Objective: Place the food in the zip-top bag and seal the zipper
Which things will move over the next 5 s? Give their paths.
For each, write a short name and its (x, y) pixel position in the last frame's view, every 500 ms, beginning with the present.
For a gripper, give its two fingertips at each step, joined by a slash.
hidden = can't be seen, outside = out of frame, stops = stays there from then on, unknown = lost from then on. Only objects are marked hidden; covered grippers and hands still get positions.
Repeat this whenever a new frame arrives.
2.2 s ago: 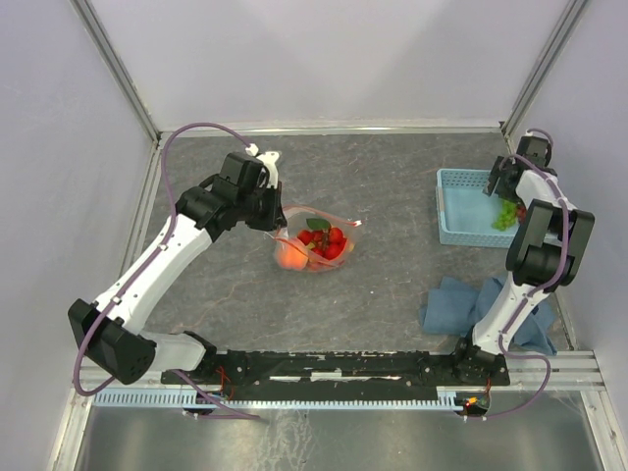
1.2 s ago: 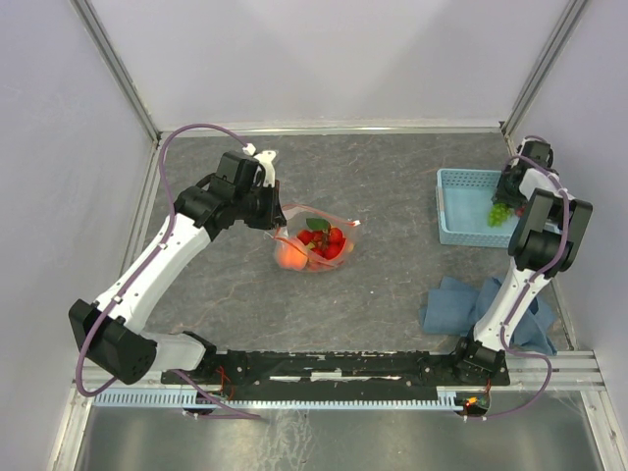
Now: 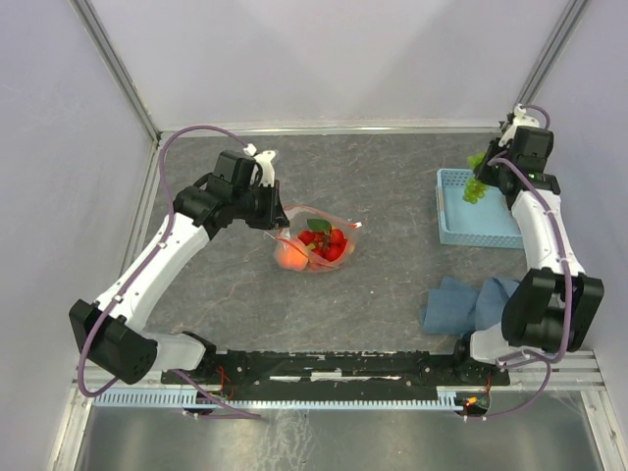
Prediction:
green grape bunch: (476, 178) (414, 174) (353, 188) (313, 220) (314, 231) (317, 239) (315, 240) stops
robot's right gripper: (477, 170)/(480, 171) (412, 169)/(415, 168) (351, 186)/(353, 183) (311, 217)/(313, 214) (311, 232)/(313, 229) (314, 242)/(316, 239) (308, 236)/(311, 232) (311, 233)/(324, 219) (331, 230)/(347, 214) (343, 220)/(343, 220) (342, 214)/(342, 214)

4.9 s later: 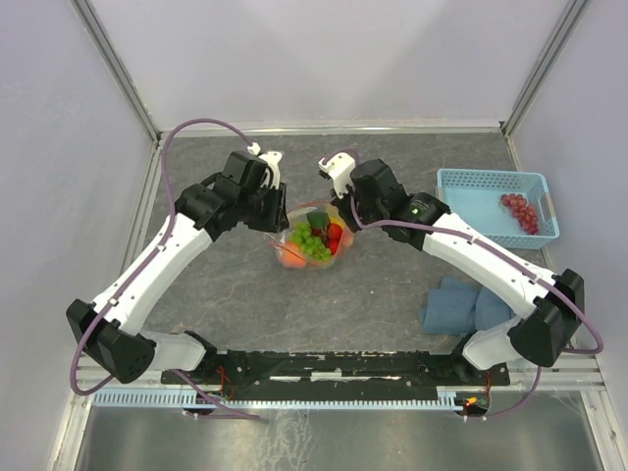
robot's left gripper: (279, 224)/(288, 225) (278, 240)/(285, 242) (279, 226)/(279, 226) (287, 224)/(287, 224) stops
robot's right gripper: (341, 212)/(341, 212) (345, 213)/(345, 213) (352, 207)/(352, 207) (360, 206)/(361, 206) (351, 201)/(364, 191) (431, 181)/(452, 175) (485, 184)/(512, 187) (500, 187)/(531, 190) (506, 204)/(535, 198) (505, 211)/(526, 205) (506, 210)/(510, 209)

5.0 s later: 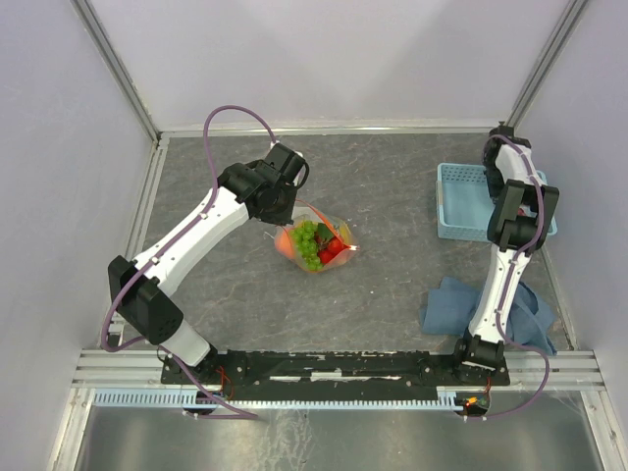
red grape bunch: (515, 206) (482, 208) (482, 208) (491, 209) (495, 210) (490, 207) (480, 184) (428, 169) (371, 182) (326, 206) (309, 225)
robot's right gripper: (507, 210)/(511, 209) (476, 207)/(481, 207) (470, 211)/(489, 211) (475, 208)/(494, 212) (482, 206)/(495, 211) (482, 201)/(487, 204) (475, 173)/(481, 175) (420, 160)/(426, 161) (364, 178)/(369, 176) (316, 203)/(320, 200) (300, 226)/(304, 223)

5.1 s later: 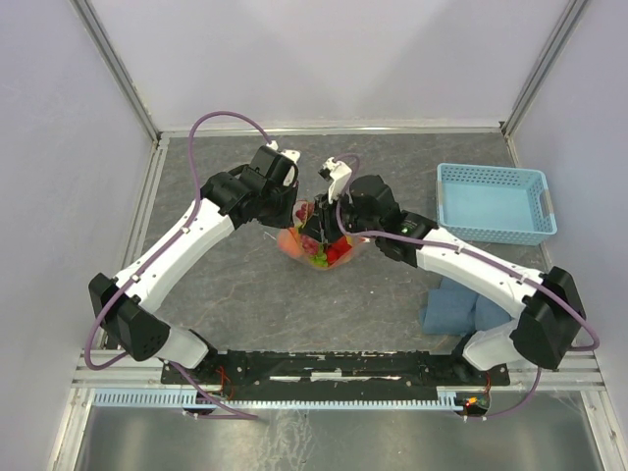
clear zip-top bag with orange zipper: (319, 235) (319, 235) (319, 235) (313, 237) (309, 237) (308, 238) (306, 242) (301, 252) (315, 261) (319, 254) (321, 252)
green grape bunch: (313, 244) (313, 244) (313, 244) (310, 237) (307, 235) (306, 235) (304, 238) (299, 247) (312, 265) (317, 261) (318, 259)
red grape bunch: (307, 229) (310, 242) (305, 240) (300, 241) (298, 242) (296, 243) (292, 245) (289, 259) (305, 283) (308, 275) (309, 272)
robot's left gripper: (291, 223)/(291, 223) (292, 223)/(292, 223) (291, 223)/(291, 223) (282, 222)/(282, 222) (278, 221)/(278, 221) (273, 220)/(273, 220) (256, 217)/(263, 219) (257, 209)/(277, 211) (299, 231)/(318, 239) (312, 247)/(331, 255) (325, 242)/(331, 244)
robot's right gripper: (300, 229)/(305, 226) (301, 242)/(311, 235) (304, 238)/(320, 223) (353, 241)/(370, 222) (352, 267)/(363, 247) (346, 249)/(346, 249) (346, 255)/(346, 255) (342, 250)/(342, 250) (339, 242)/(339, 242) (339, 230)/(339, 230) (343, 230)/(343, 230)

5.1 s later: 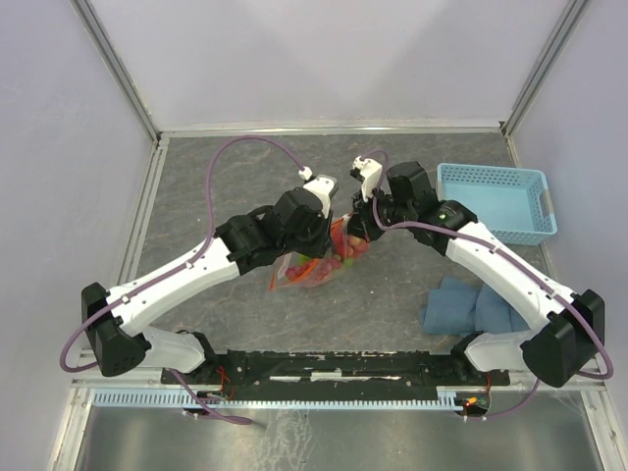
clear zip-top bag with orange zipper: (321, 252) (327, 246) (330, 244) (331, 244) (331, 245) (328, 248) (326, 250) (326, 249) (327, 250) (327, 250) (334, 243)
red grape bunch: (309, 272) (307, 263) (306, 260) (306, 260) (306, 260) (311, 267) (312, 269) (308, 266) (310, 269) (313, 270) (318, 261)
robot's left gripper: (327, 241)/(331, 243) (325, 239)/(325, 239) (323, 237)/(323, 237) (323, 237)/(323, 237) (323, 237)/(323, 237) (324, 223)/(333, 228) (328, 223)/(346, 233) (340, 213)/(350, 219) (345, 223)/(346, 223) (343, 225)/(344, 226) (338, 229)/(339, 229)
robot's right gripper: (344, 230)/(344, 230) (353, 238)/(357, 232) (352, 232)/(358, 217) (344, 229)/(347, 215) (345, 218)/(345, 218) (347, 222)/(347, 222) (347, 222)/(347, 222) (347, 222)/(347, 222) (349, 221)/(349, 221) (350, 221)/(350, 221) (355, 213)/(355, 213)

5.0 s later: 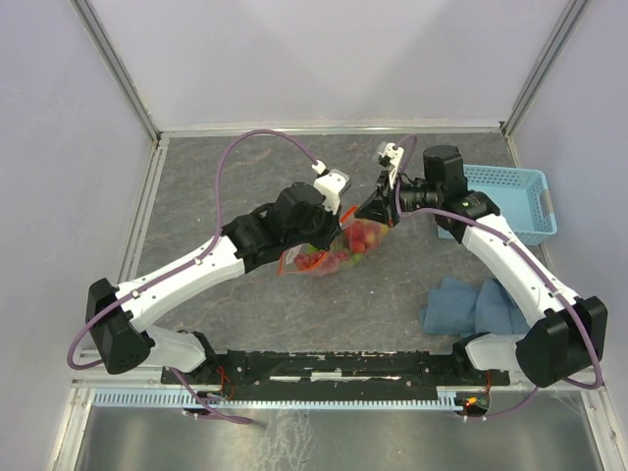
clear zip-top bag with orange zipper: (334, 243) (335, 243) (334, 242) (336, 249) (324, 248) (321, 251) (320, 252) (320, 252) (336, 254) (340, 244) (341, 237)
green grape bunch: (328, 252) (331, 255) (332, 253) (338, 266) (332, 265) (332, 268) (332, 268) (330, 268) (339, 267) (344, 257) (344, 248)
red grape bunch: (318, 261) (315, 260) (313, 257) (312, 259) (309, 259) (309, 262) (313, 261) (311, 259) (317, 252) (321, 238) (322, 227)
robot's left gripper: (338, 229)/(339, 229) (337, 235)/(338, 235) (336, 232)/(337, 233) (325, 226)/(326, 227) (312, 239)/(313, 240) (312, 244)/(313, 245) (317, 244)/(318, 245) (315, 243)/(316, 244) (301, 241)/(302, 241) (286, 237)/(287, 238) (280, 238)/(280, 238)
robot's right gripper: (356, 213)/(356, 213) (350, 226)/(352, 212) (346, 221)/(346, 221) (352, 208)/(352, 208) (359, 212)/(359, 212) (355, 218)/(361, 205) (341, 236)/(342, 222) (342, 228)/(342, 228) (355, 219)/(355, 219) (368, 211)/(368, 211) (370, 205)/(371, 205)

